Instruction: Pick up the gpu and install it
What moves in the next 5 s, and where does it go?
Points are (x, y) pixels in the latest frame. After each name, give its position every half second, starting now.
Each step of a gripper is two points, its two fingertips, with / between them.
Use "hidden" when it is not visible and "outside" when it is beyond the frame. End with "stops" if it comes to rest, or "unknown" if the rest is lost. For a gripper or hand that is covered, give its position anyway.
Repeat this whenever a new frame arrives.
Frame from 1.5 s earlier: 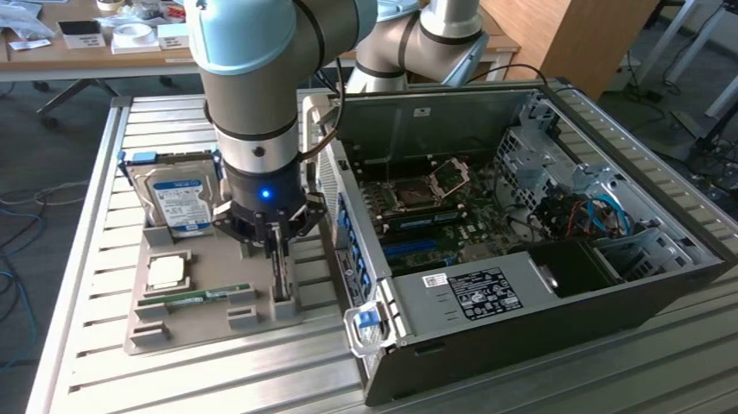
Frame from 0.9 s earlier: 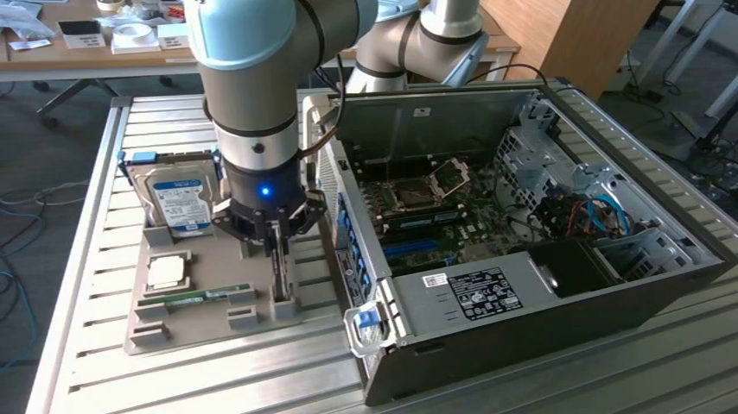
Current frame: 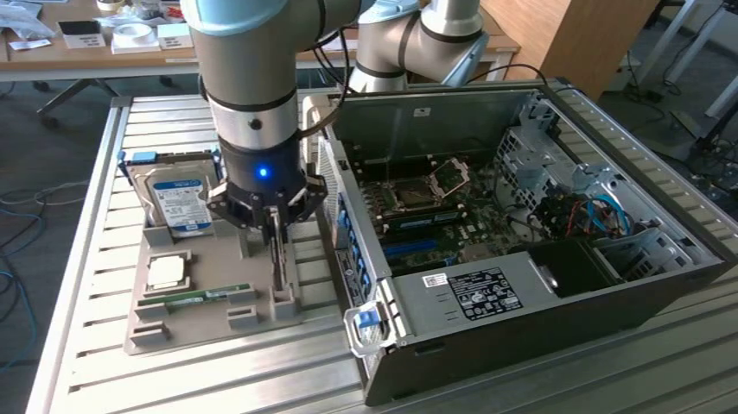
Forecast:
graphics card: (276, 237) (275, 228) (274, 220) (273, 210) (272, 202) (271, 194) (270, 189) (270, 184) (270, 179) (269, 175) (269, 171)
gripper: (284, 240)/(271, 241) (283, 232)/(269, 233) (283, 224)/(268, 225) (281, 212)/(267, 214) (281, 204)/(265, 205) (280, 196)/(265, 198) (280, 191)/(264, 193) (279, 186)/(263, 188) (279, 182)/(263, 184) (279, 179)/(263, 181) (279, 175)/(262, 176)

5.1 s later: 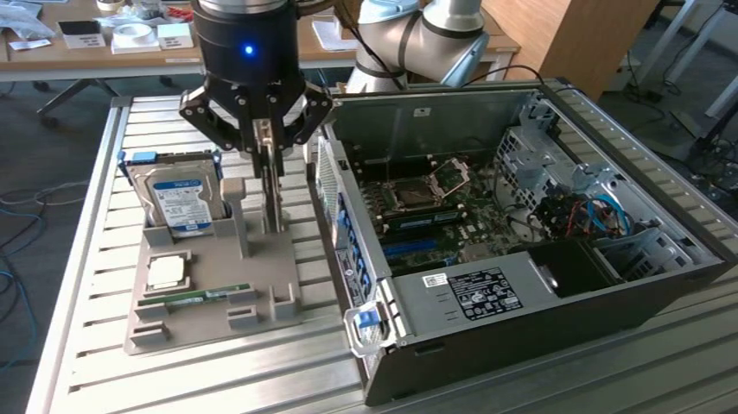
graphics card: (269, 170) (268, 163) (267, 156) (267, 150) (266, 144) (265, 138) (266, 136) (266, 135) (266, 133) (277, 133) (291, 131)
gripper: (278, 174)/(262, 175) (278, 166)/(261, 168) (277, 161)/(260, 162) (277, 155)/(259, 156) (276, 149)/(259, 150) (275, 141)/(258, 143) (275, 138)/(257, 139) (275, 138)/(257, 139) (276, 138)/(258, 139) (284, 137)/(266, 138) (297, 135)/(280, 137)

